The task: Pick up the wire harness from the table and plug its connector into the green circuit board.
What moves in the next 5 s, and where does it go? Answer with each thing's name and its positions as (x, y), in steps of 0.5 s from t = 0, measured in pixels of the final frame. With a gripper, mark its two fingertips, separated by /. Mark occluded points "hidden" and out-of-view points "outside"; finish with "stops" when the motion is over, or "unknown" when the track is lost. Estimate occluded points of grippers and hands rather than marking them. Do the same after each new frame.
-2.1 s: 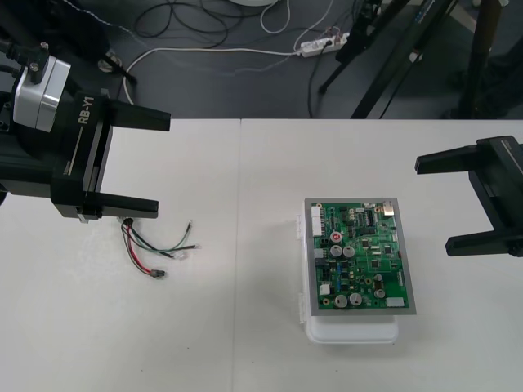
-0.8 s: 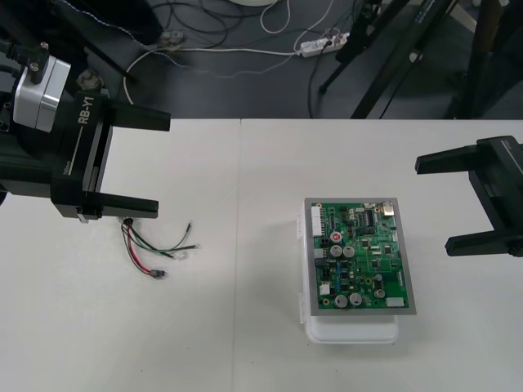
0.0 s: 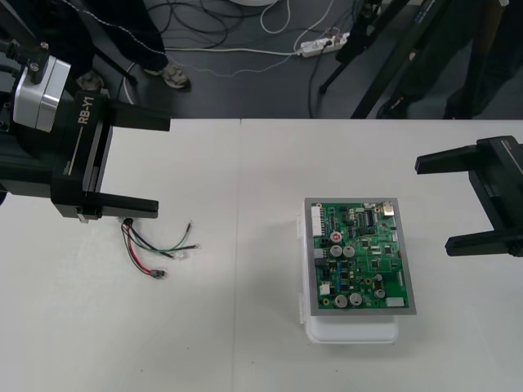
robot's left gripper: (155, 209)/(167, 133) (155, 209)/(167, 133) (155, 209)/(167, 133) (155, 209)/(167, 133) (155, 209)/(167, 133) (155, 209)/(167, 133) (155, 209)/(167, 133) (155, 210)/(168, 134) (153, 214)/(166, 139) (117, 208)/(127, 137) (68, 219)/(99, 161)
robot's right gripper: (445, 237)/(417, 166) (445, 237)/(417, 166) (445, 237)/(417, 166) (445, 237)/(417, 166) (445, 237)/(417, 166) (445, 237)/(417, 166) (439, 246)/(413, 178) (448, 245)/(419, 175) (521, 243)/(478, 165) outside/(521, 147) outside/(508, 128)

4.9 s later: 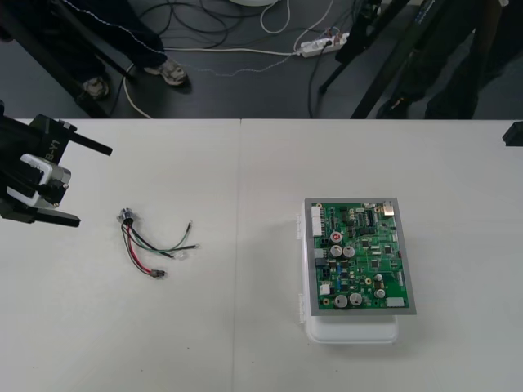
robot's left gripper: (73, 220)/(103, 160) (61, 210)/(105, 171) (69, 220)/(115, 191) (60, 224)/(108, 205) (71, 216)/(114, 194) (91, 210)/(127, 185) (99, 216)/(131, 190) (106, 221)/(137, 195) (106, 236)/(138, 211) (108, 235)/(139, 210) (119, 228)/(136, 215)
robot's right gripper: outside/(511, 136) (487, 212)/(466, 120) (456, 248)/(428, 149) (471, 264)/(431, 159) (472, 247)/(433, 149) (470, 238)/(433, 140) (467, 235)/(432, 139) (463, 233)/(430, 139) stops

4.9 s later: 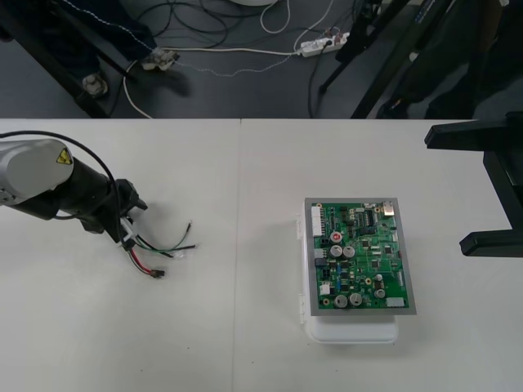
wire harness: (153, 244) (153, 245) (167, 240) (164, 211) (165, 171) (181, 166) (213, 189) (260, 220) (299, 250) (310, 260) (309, 261)
robot's left gripper: (115, 230)/(138, 212) (121, 227)/(133, 218) (133, 228)/(143, 216) (131, 200)/(142, 187) (127, 162)/(137, 145) (131, 183)/(140, 161) (158, 223)/(167, 200) (201, 280)/(213, 253) (243, 328)/(258, 303) (245, 342)/(259, 321) (245, 345)/(260, 324)
robot's right gripper: (463, 233)/(430, 139) (463, 233)/(430, 139) (463, 233)/(430, 139) (463, 233)/(431, 139) (463, 232)/(431, 139) (463, 231)/(431, 138) (463, 231)/(431, 138) (463, 231)/(431, 138) (463, 231)/(431, 138) (462, 225)/(432, 136) (479, 188)/(437, 112)

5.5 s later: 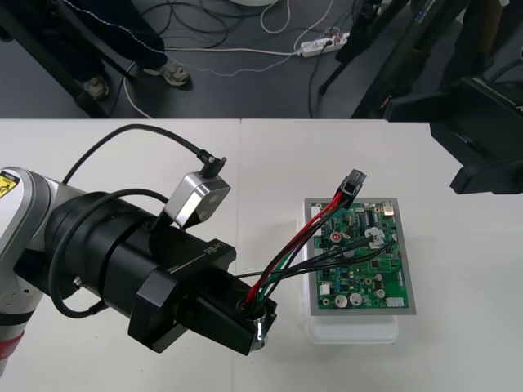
wire harness: (309, 262) (323, 284) (335, 302) (335, 302) (335, 302) (335, 302) (335, 302) (336, 302) (337, 301) (344, 290) (354, 275)
robot's left gripper: (247, 346)/(262, 326) (258, 371)/(274, 349) (268, 390)/(285, 368) (268, 390)/(285, 367) (269, 390)/(285, 367) (269, 390)/(285, 367) (269, 390)/(285, 367) (269, 390)/(285, 367) (269, 390)/(285, 367) outside/(296, 345) (245, 338)/(271, 278)
robot's right gripper: (454, 172)/(393, 110) (428, 173)/(357, 108) (418, 175)/(336, 103) (427, 205)/(326, 130) (437, 249)/(328, 173) (441, 268)/(327, 187) (451, 269)/(330, 185) (400, 227)/(377, 212) (396, 223)/(383, 215) (396, 222)/(384, 214) (402, 227)/(390, 218)

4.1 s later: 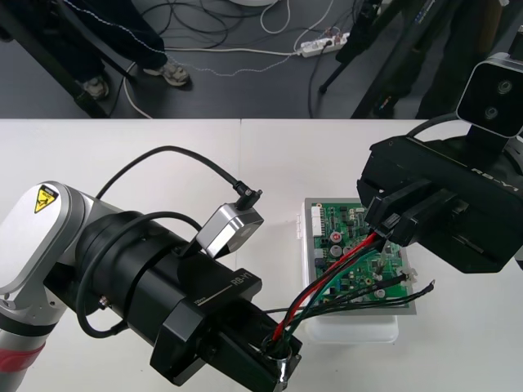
wire harness: (337, 301) (346, 287) (356, 272) (359, 242) (349, 213) (336, 214) (325, 207) (323, 206) (324, 210) (324, 217) (324, 225)
robot's left gripper: (268, 390)/(286, 366) outside/(294, 340) (239, 320)/(264, 258) (214, 234)/(228, 185) (222, 187)/(227, 137) (245, 192)/(249, 137) (280, 200)/(282, 130) (298, 208)/(295, 135) (307, 233)/(301, 155) (312, 239)/(304, 156) (320, 247)/(314, 166)
robot's right gripper: (396, 223)/(383, 214) (397, 222)/(384, 213) (403, 227)/(391, 219) (412, 195)/(402, 188) (371, 160)/(366, 152) (358, 167)/(356, 158) (335, 160)/(335, 151) (333, 159)/(333, 150) (333, 160)/(333, 150) (335, 182)/(334, 173) (333, 181)/(333, 172)

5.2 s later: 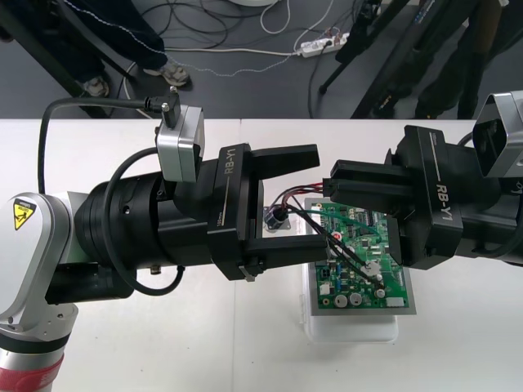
wire harness: (324, 228) (322, 229) (319, 233) (316, 238) (317, 239) (317, 239) (318, 239) (322, 234) (318, 232) (290, 224) (259, 224)
robot's left gripper: (321, 248)/(315, 167) (322, 245)/(316, 166) (322, 239)/(315, 167) (322, 236)/(315, 166) (322, 232)/(316, 168) (321, 226)/(317, 172) (321, 202)/(321, 201) (321, 203)/(321, 201) (321, 201)/(321, 199) (310, 200)/(310, 198) (240, 197)/(240, 196)
robot's right gripper: (333, 181)/(333, 171) (332, 181)/(332, 172) (340, 193)/(339, 183) (341, 197)/(340, 186) (341, 196)/(340, 186) (341, 198)/(340, 188) (342, 193)/(341, 183) (341, 193)/(341, 184) (340, 235)/(332, 162) (344, 258)/(333, 163) (392, 308)/(369, 224)

